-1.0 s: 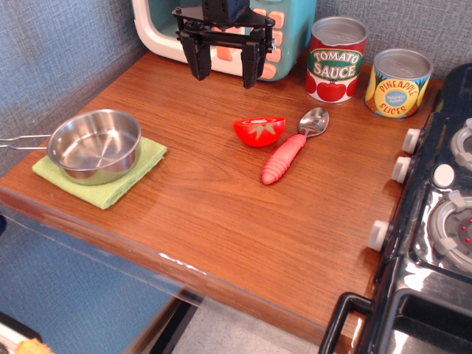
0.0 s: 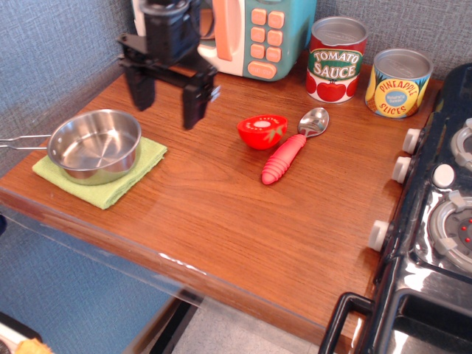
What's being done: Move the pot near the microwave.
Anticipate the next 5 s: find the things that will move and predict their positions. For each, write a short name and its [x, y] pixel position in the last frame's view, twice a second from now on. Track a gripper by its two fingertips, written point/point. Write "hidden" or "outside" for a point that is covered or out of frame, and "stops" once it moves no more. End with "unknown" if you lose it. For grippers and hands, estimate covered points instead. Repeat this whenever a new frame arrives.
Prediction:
small steel pot with wire handle: [93, 146] [93, 146] [93, 146] [90, 146] [86, 145] [84, 145] [84, 145] [85, 144] [89, 142] [147, 106] [171, 88]
black robot gripper: [143, 109]/[189, 128] [116, 144]/[159, 164] [99, 165]/[137, 178] [112, 160]/[138, 173] [105, 161]/[139, 174] [102, 161]/[147, 172] [104, 155]/[139, 161] [116, 153]/[129, 157] [120, 149]/[130, 153] [162, 95]/[170, 99] [184, 80]/[192, 84]

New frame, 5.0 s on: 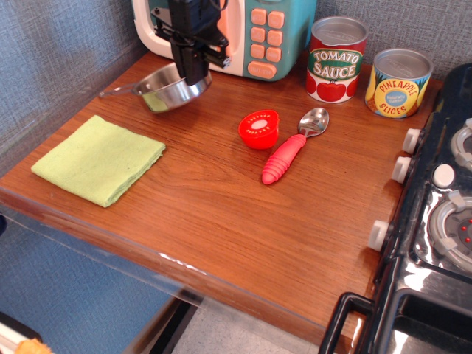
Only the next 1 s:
small steel pot with wire handle: [171, 88] [175, 93] [178, 97]
black robot gripper: [184, 80]/[192, 84] [191, 82]/[210, 92] [182, 72]/[216, 87]

